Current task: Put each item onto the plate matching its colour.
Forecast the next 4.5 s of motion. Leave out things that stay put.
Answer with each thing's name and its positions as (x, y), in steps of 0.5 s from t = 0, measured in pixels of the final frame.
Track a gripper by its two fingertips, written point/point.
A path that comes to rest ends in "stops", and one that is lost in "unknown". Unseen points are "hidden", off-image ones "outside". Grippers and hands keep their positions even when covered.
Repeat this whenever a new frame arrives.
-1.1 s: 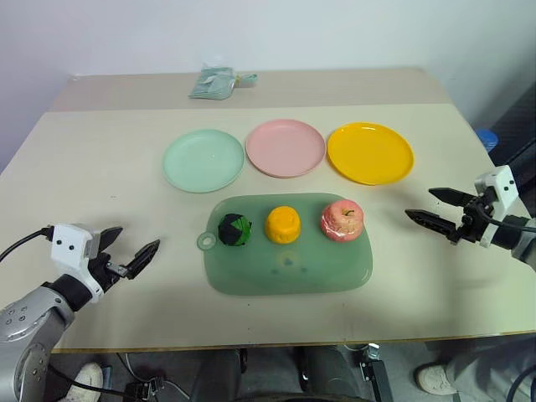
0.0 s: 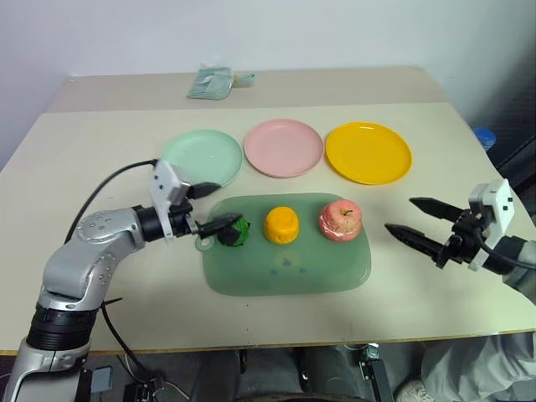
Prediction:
green and black ball: (234, 229) (227, 216) (190, 152) (197, 160) stops
yellow-orange fruit: (283, 224) (283, 224) (283, 224) (283, 224) (283, 223) (320, 191) (369, 152) (372, 159) stops
pink-red apple: (343, 220) (343, 220) (343, 220) (344, 220) (346, 220) (347, 220) (345, 220) (344, 214) (318, 178) (289, 154)
left gripper: (222, 185)/(243, 215) (227, 202)/(242, 230) (189, 138)/(206, 156) (194, 178)/(213, 204) (197, 215)/(217, 250) (207, 218)/(227, 252) (213, 218)/(234, 252) (210, 224)/(231, 258) (192, 219)/(217, 249) (170, 213)/(203, 235)
right gripper: (409, 199)/(384, 224) (387, 206)/(364, 238) (349, 203)/(329, 240) (314, 198)/(296, 234) (287, 200)/(269, 233) (325, 179)/(306, 205) (369, 150)/(350, 173) (364, 181)/(345, 211) (340, 170)/(320, 193) (351, 146)/(325, 168)

